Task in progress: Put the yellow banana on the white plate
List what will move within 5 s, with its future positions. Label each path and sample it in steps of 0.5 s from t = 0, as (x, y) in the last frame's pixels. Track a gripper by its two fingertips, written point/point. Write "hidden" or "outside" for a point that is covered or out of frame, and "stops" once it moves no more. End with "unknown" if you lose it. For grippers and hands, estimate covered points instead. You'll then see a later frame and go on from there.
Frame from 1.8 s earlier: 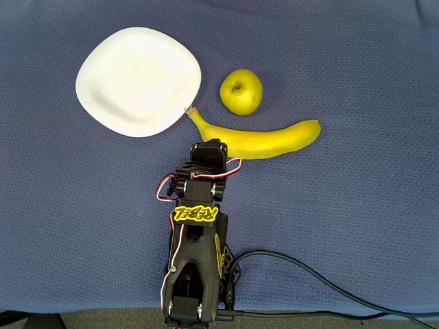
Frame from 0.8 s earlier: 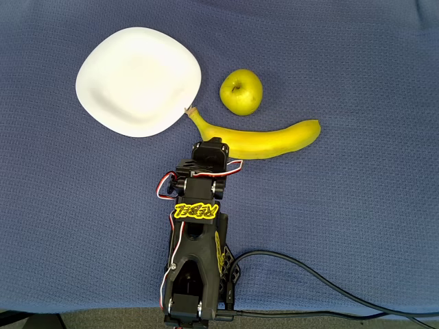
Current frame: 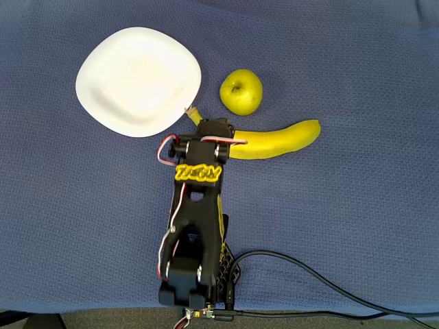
black robot gripper: (219, 121)/(218, 127) (228, 129)/(226, 136) (235, 126)/(231, 139) (248, 123)/(239, 145) (264, 121)/(249, 153) (274, 122)/(254, 159) (273, 124)/(254, 161) (262, 126)/(246, 161) (260, 132)/(246, 162) (259, 136)/(247, 163) (255, 138)/(244, 164)

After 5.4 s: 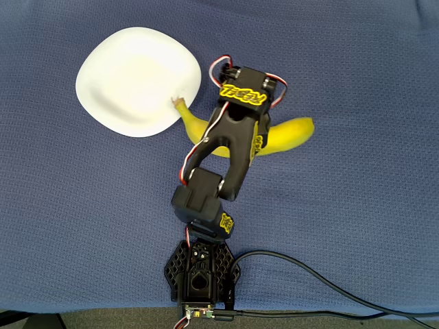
yellow banana: (245, 140) (219, 125) (191, 110) (175, 106) (158, 104) (152, 100) (147, 95) stops
black robot gripper: (247, 130)/(238, 156) (219, 115)/(215, 141) (187, 100)/(189, 127) (171, 96)/(176, 123) (155, 95)/(162, 121) (150, 90)/(157, 117) (145, 86)/(153, 112) (141, 82)/(149, 109) (141, 79)/(150, 110) (143, 77)/(153, 112) (150, 80)/(159, 114)

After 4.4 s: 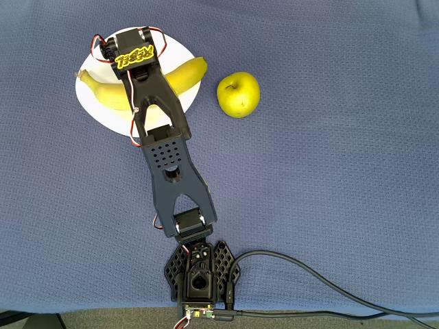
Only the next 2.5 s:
black robot gripper: (141, 77)/(152, 112) (148, 79)/(158, 114) (155, 82)/(164, 116) (173, 99)/(179, 125) (197, 126)/(199, 140) (217, 147)/(215, 152)

